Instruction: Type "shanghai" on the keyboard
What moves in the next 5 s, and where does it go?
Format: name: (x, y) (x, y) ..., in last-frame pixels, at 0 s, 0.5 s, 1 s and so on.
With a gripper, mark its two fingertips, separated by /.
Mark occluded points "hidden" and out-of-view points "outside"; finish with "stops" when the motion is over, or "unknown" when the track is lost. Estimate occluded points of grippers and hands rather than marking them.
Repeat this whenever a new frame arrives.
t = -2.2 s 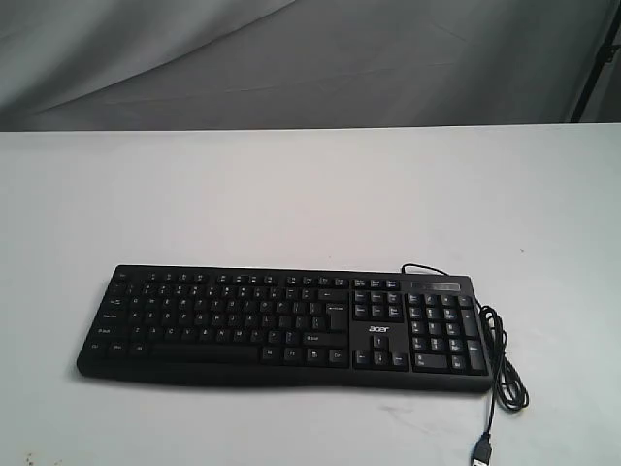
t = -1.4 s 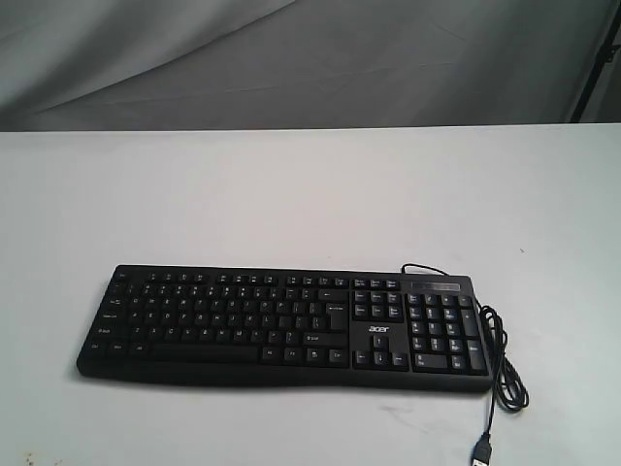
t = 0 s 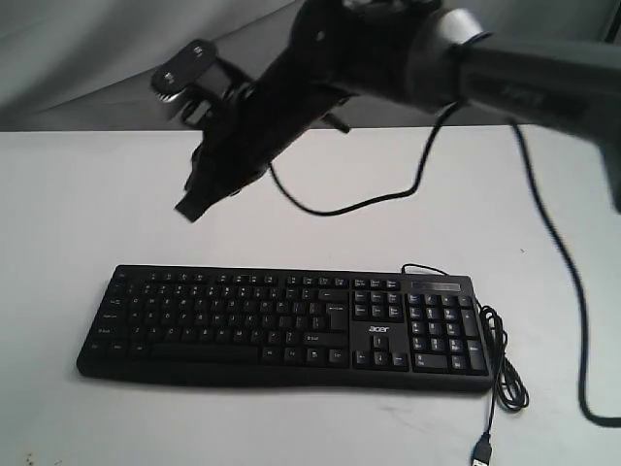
robot's right gripper: (187, 197)/(187, 197) (144, 299)/(144, 299) (140, 306)/(140, 306) (140, 309)/(140, 309) (142, 316)/(142, 316) (142, 283)/(142, 283) (218, 301)/(218, 301) (208, 308)/(208, 308) (210, 318)/(210, 318) (186, 284)/(186, 284) (116, 303)/(116, 303)

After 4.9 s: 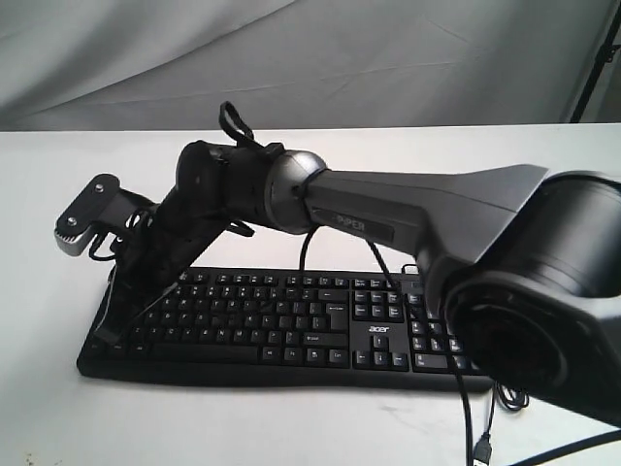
robot's right gripper: (117, 299)/(117, 299) (126, 314)/(126, 314) (127, 319)/(127, 319) (141, 288)/(141, 288) (214, 321)/(214, 321) (212, 330)/(212, 330) (211, 335)/(211, 335) (189, 316)/(189, 316) (190, 317)/(190, 317) (193, 320)/(193, 320) (210, 318)/(210, 318)

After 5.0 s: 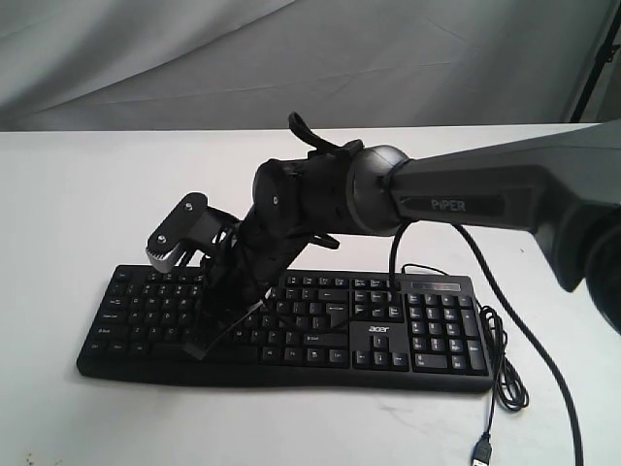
robot's right gripper: (210, 318)/(210, 318) (210, 313)/(210, 313) (211, 318)/(211, 318) (173, 290)/(173, 290) (119, 304)/(119, 304) (126, 314)/(126, 314) (125, 316)/(125, 316) (130, 297)/(130, 297) (235, 301)/(235, 301) (244, 297)/(244, 297) (240, 301)/(240, 301)

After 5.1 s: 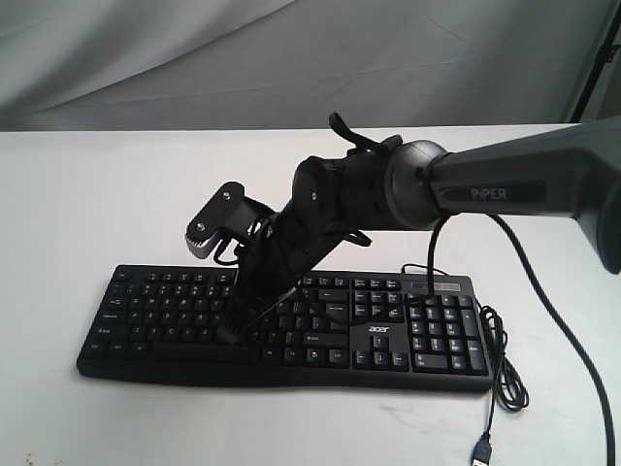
robot's right gripper: (240, 302)/(240, 302) (241, 305)/(241, 305) (241, 307)/(241, 307) (241, 280)/(241, 280) (290, 184)/(290, 184) outside outside stops

